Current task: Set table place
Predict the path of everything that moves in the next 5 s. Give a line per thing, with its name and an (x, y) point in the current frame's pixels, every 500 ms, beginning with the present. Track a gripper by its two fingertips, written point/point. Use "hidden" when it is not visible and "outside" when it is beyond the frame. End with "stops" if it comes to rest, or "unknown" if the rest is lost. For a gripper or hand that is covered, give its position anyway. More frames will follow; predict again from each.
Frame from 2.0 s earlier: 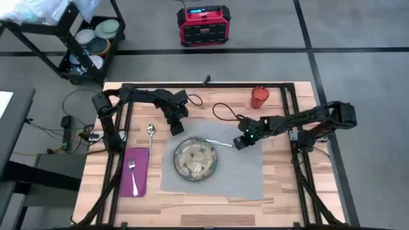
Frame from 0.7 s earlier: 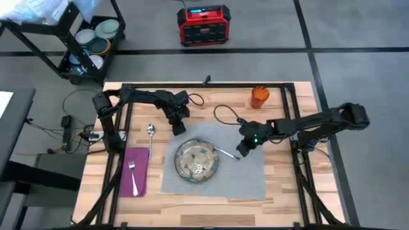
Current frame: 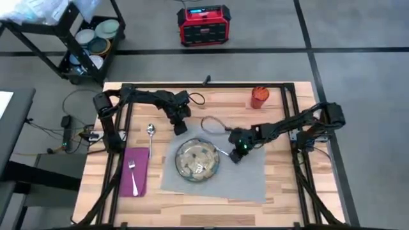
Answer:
silver knife: (223, 152) (224, 152) (225, 152) (224, 152) (225, 151) (225, 152) (225, 154) (225, 155) (226, 155) (230, 154) (233, 153)
right gripper: (237, 159)/(232, 154) (238, 159)/(233, 154) (229, 156)/(225, 151) (224, 154)/(221, 150) (226, 153)/(224, 151) (229, 157)/(227, 156) (230, 164)/(228, 162) (228, 158)/(224, 155) (225, 151)/(220, 148) (229, 149)/(226, 147) (233, 153)/(230, 151)

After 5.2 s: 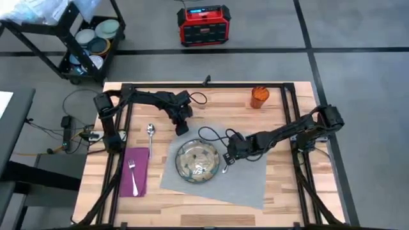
silver knife: (233, 153) (231, 157) (230, 161) (228, 162) (226, 159) stops
silver spoon: (151, 140) (151, 140) (151, 140) (151, 140) (151, 140) (151, 140) (151, 140) (151, 140) (163, 139) (193, 137) (215, 139)
left gripper: (182, 128)/(184, 127) (183, 128)/(185, 127) (183, 128)/(185, 127) (183, 126)/(185, 125) (179, 125)/(181, 125) (174, 124)/(176, 123) (166, 122)/(168, 119) (157, 135)/(158, 129) (163, 140)/(164, 134) (192, 136)/(193, 133) (212, 136)/(215, 134)
right gripper: (233, 156)/(229, 153) (232, 156)/(229, 154) (231, 156)/(229, 154) (231, 157)/(229, 154) (239, 160)/(237, 157) (245, 164)/(244, 160) (248, 159)/(246, 155) (257, 151)/(255, 147) (265, 144)/(263, 141) (271, 141)/(269, 137) (274, 140)/(272, 136)

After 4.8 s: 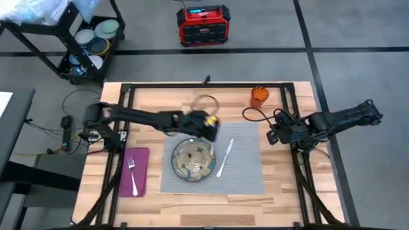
silver spoon: (212, 136) (220, 142) (228, 148) (228, 148) (228, 149) (229, 149) (229, 148) (242, 148) (244, 153) (244, 156) (244, 158)
left gripper: (209, 134)/(211, 132) (217, 139)/(220, 136) (226, 143)/(230, 141) (187, 134)/(194, 132) (182, 136)/(186, 135) (177, 139)/(179, 137) stops
right gripper: (275, 139)/(273, 135) (274, 140)/(272, 136) (272, 141)/(270, 137) (249, 151)/(247, 147) (241, 150)/(237, 146) (233, 149)/(227, 146) (231, 148)/(228, 146) (242, 148)/(240, 146) (243, 150)/(240, 148) (246, 155)/(242, 153) (250, 166)/(247, 163)

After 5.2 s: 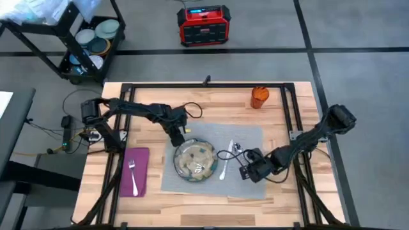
right gripper: (251, 171)/(249, 169) (250, 169)/(248, 167) (244, 171)/(242, 169) (242, 164)/(240, 162) (239, 153)/(238, 150) (237, 156)/(235, 153) (234, 159)/(233, 157) (232, 162)/(230, 160) (233, 164)/(231, 161) (232, 166)/(229, 164) (231, 168)/(227, 166)

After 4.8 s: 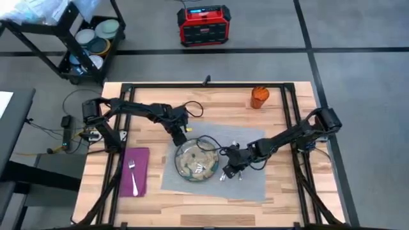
purple napkin: (134, 172) (134, 172) (134, 172) (134, 172) (134, 172) (134, 172) (134, 172) (134, 172) (146, 169) (153, 161) (155, 159)
silver fork: (133, 176) (133, 176) (133, 176) (133, 176) (133, 176) (133, 176) (133, 176) (133, 176) (145, 172) (152, 165) (154, 163)
left gripper: (181, 138)/(183, 137) (181, 138)/(183, 137) (181, 138)/(183, 137) (179, 139)/(181, 137) (176, 140)/(178, 138) (161, 148)/(163, 147) (139, 162)/(141, 160) (142, 171)/(145, 169) (154, 167)/(157, 165) (160, 159)/(163, 158) (169, 155)/(171, 153)
right gripper: (231, 169)/(227, 166) (231, 168)/(227, 165) (231, 167)/(227, 164) (234, 162)/(232, 159) (238, 159)/(236, 156) (238, 159)/(236, 156) (238, 158)/(236, 155) (238, 151)/(236, 148) (240, 150)/(238, 147) (239, 148)/(237, 145) (240, 145)/(238, 142)

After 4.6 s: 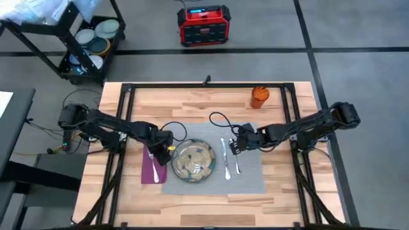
silver knife: (226, 159) (229, 160) (233, 161) stops
silver spoon: (235, 155) (239, 157) (243, 158) stops
patterned ceramic plate: (193, 160) (197, 161) (201, 162) stops
gray placemat: (213, 158) (217, 160) (220, 161) stops
orange cup: (259, 97) (259, 97) (259, 97) (259, 97) (259, 97) (259, 97) (260, 98) (258, 107) (256, 112) stops
left gripper: (162, 158)/(164, 157) (170, 154)/(173, 153) (179, 150)/(181, 149) (187, 138)/(189, 137) (184, 135)/(187, 134) (183, 135)/(185, 134) (182, 135)/(185, 134) (182, 137)/(185, 135) (182, 135)/(184, 134) (181, 131)/(184, 130) (182, 128)/(183, 126)
right gripper: (239, 148)/(237, 144) (241, 144)/(239, 141) (242, 141)/(240, 137) (246, 141)/(244, 137) (258, 120)/(253, 116) (263, 107)/(256, 101) (259, 106)/(254, 101) (255, 116)/(250, 111) (255, 119)/(249, 114) (257, 117)/(251, 112) (255, 117)/(254, 113)

